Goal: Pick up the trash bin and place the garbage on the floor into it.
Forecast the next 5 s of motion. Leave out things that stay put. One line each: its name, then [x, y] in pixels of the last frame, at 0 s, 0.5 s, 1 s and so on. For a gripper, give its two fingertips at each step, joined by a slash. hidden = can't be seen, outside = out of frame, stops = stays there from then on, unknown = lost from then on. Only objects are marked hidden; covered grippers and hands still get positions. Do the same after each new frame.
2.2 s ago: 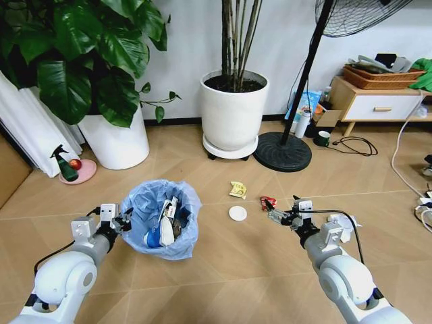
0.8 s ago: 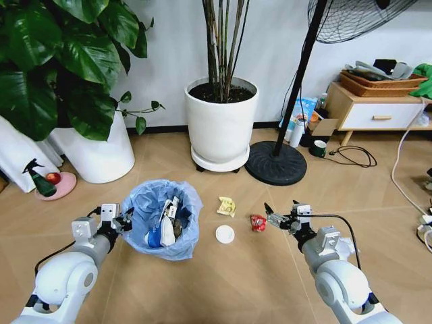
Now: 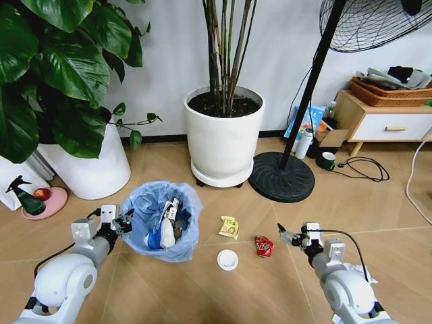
trash bin with blue liner: [162, 221] [162, 221] [163, 222] [163, 223] [163, 223] [163, 222] [163, 222] [163, 222] [166, 220] [174, 214] [176, 212]
crushed red can: [264, 246] [265, 247] [265, 247] [265, 247] [265, 246] [265, 243] [270, 241] [272, 222] [259, 181] [218, 163] [198, 185]
robot's left gripper: [133, 211]/[133, 211] [133, 212]/[133, 212] [134, 213]/[134, 213] [134, 213]/[134, 213] [134, 213]/[134, 213] [134, 213]/[134, 213] [134, 213]/[135, 213] [134, 213]/[134, 213] [139, 210]/[139, 210] [150, 201]/[150, 201] [155, 197]/[155, 197]
robot's right gripper: [303, 223]/[279, 223] [298, 242]/[278, 245] [286, 246]/[267, 250] [278, 243]/[260, 245] [273, 245]/[259, 247] [268, 245]/[264, 246] [267, 247]/[267, 247] [268, 226]/[268, 226] [259, 179]/[259, 179] [212, 166]/[212, 166] [183, 178]/[183, 178]

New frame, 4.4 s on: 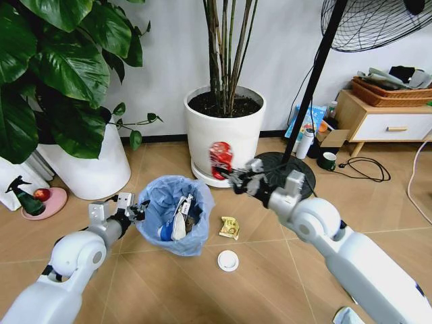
trash bin with blue liner: [174, 215] [176, 213] [178, 210] [175, 209] [168, 208] [165, 207] [166, 207] stops
crushed red can: [221, 161] [201, 182] [181, 203] [166, 214] [159, 211] [156, 210] [157, 210] stops
robot's left gripper: [148, 203]/[148, 203] [155, 197]/[155, 197] [157, 196]/[157, 196] [155, 196]/[155, 196] [142, 198]/[142, 198] [139, 197]/[139, 197] [140, 196]/[140, 196] stops
robot's right gripper: [221, 168]/[221, 168] [185, 176]/[184, 176] [184, 183]/[177, 189] [199, 169]/[182, 182] [246, 173]/[227, 184] [257, 210]/[240, 220] [250, 234]/[234, 243] [242, 242]/[226, 251] [240, 247]/[226, 255] [238, 248]/[225, 255] [235, 252]/[230, 255]

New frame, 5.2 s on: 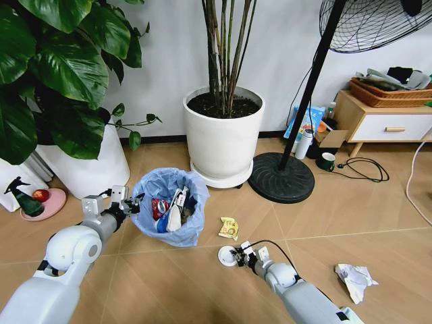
crushed red can: [160, 209] [160, 209] [162, 211] [164, 213] [166, 213] [169, 211] [168, 210] [158, 205] [160, 206] stops
white round lid: [229, 256] [233, 252] [226, 211] [219, 169] [205, 159] [178, 194] [175, 203] [165, 198] [168, 199] stops
robot's left gripper: [143, 195]/[144, 195] [143, 195]/[143, 195] [143, 196]/[143, 196] [145, 200]/[145, 200] [150, 200]/[150, 200] [154, 197]/[154, 197] [153, 196]/[153, 196] [141, 192]/[141, 192] [143, 191]/[143, 191] [146, 193]/[146, 193] [147, 192]/[147, 192]
robot's right gripper: [234, 253]/[231, 255] [237, 248]/[236, 248] [241, 214]/[240, 214] [241, 161]/[241, 162] [192, 156]/[192, 156] [186, 182]/[183, 185] [199, 167]/[185, 177] [252, 167]/[233, 175] [252, 219]/[237, 227] [240, 222]/[225, 230] [237, 222]/[224, 229]

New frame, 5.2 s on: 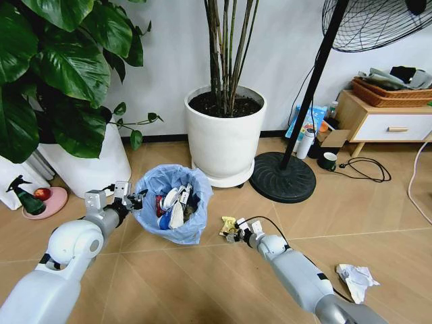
white round lid: [171, 198] [171, 198] [171, 199] [172, 200] [173, 201] [174, 202] [176, 205] [177, 205] [176, 204] stops
yellow snack wrapper: [229, 227] [231, 226] [234, 225] [236, 220] [239, 194] [224, 179] [194, 180] [177, 200] [176, 219] stops
robot's left gripper: [147, 192]/[147, 192] [147, 191]/[147, 191] [147, 192]/[147, 192] [147, 192]/[147, 192] [149, 193]/[149, 193] [150, 196]/[150, 196] [154, 197]/[155, 197] [153, 197]/[153, 197] stops
robot's right gripper: [237, 224]/[224, 232] [236, 229]/[226, 234] [231, 232]/[230, 233] [232, 229]/[231, 229] [233, 198]/[233, 198] [229, 154]/[229, 154] [184, 169]/[184, 169] [178, 193]/[173, 197] [193, 178]/[179, 189] [216, 160]/[197, 171] [260, 165]/[238, 172]

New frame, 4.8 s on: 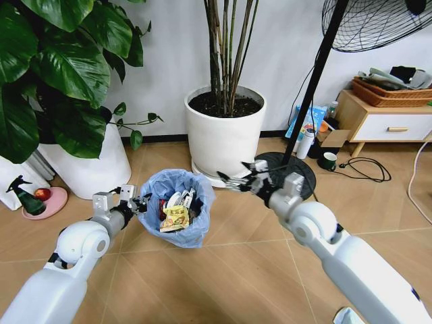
crumpled white paper: hidden hidden hidden hidden [334, 238] [328, 225] [329, 227] [323, 227] [307, 227] [291, 227] [276, 227]
robot's right gripper: [243, 163]/[222, 172] [284, 169]/[260, 174] [294, 180]/[269, 184] [293, 184]/[269, 187] [292, 185]/[268, 188] [292, 186]/[267, 189] [292, 188]/[268, 191] [292, 189]/[267, 191] [292, 190]/[267, 192] stops

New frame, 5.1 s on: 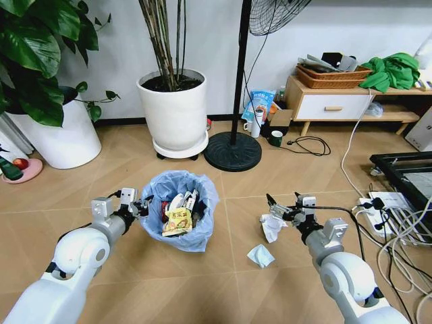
crumpled white paper: [273, 227] [272, 227] [271, 227] [271, 227] [269, 226] [261, 224] [262, 217] [258, 197] [230, 188] [201, 179] [188, 192]
robot's left gripper: [152, 197]/[153, 197] [152, 198]/[153, 198] [156, 199]/[156, 199] [155, 201]/[155, 201] [156, 201]/[156, 201] [155, 200]/[155, 200] [155, 200]/[155, 200] [156, 200]/[156, 200] [156, 200]/[156, 200] [158, 201]/[159, 201] [160, 201]/[161, 201]
robot's right gripper: [294, 193]/[270, 195] [302, 204]/[279, 205] [302, 208]/[284, 213] [286, 220]/[270, 226] [274, 219]/[262, 224] [269, 220]/[265, 222] [268, 219]/[268, 219] [269, 189]/[268, 189] [246, 154]/[246, 154] [210, 169]/[210, 169] [198, 191]/[198, 191]

